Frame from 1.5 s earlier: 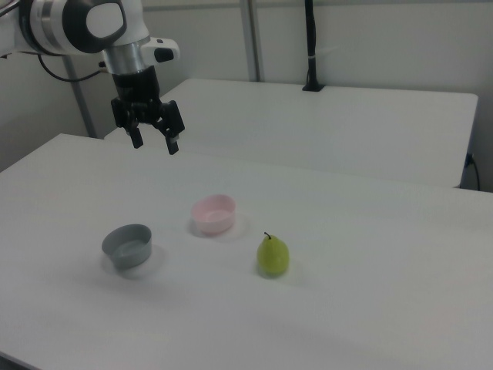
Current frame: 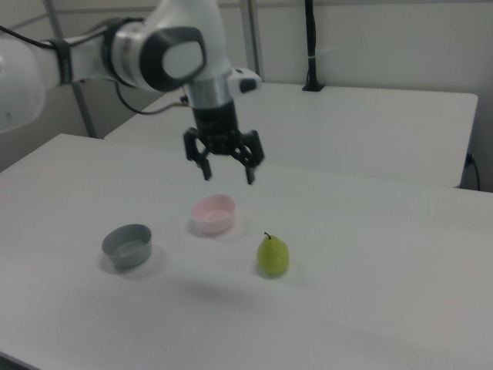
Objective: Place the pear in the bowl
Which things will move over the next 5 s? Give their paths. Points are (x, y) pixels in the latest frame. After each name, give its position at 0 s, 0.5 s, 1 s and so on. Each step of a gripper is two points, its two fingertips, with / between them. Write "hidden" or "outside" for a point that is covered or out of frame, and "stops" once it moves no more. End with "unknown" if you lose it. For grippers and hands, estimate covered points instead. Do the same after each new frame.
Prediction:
green pear: (273, 255) (275, 256) (278, 256) (279, 256) (280, 257) (269, 227) (256, 191) (242, 177) (229, 183) (215, 189) (210, 198)
gripper: (251, 182)/(211, 179) (299, 234)/(261, 231) (306, 249)/(269, 246) (298, 259)/(261, 256) (295, 261)/(266, 259) (294, 242)/(266, 241) (280, 201)/(252, 201) (247, 170)/(220, 167) (220, 166)/(196, 162) (222, 191)/(199, 188) (220, 203)/(197, 200)

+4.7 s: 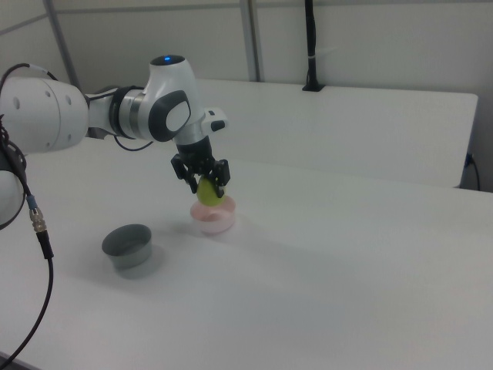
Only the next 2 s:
green pear: (210, 190) (210, 201) (212, 204) (214, 206) (215, 207)
gripper: (221, 196)/(198, 192) (221, 206)/(198, 203) (224, 204)/(195, 201) (217, 184)/(187, 180) (178, 154)/(148, 149)

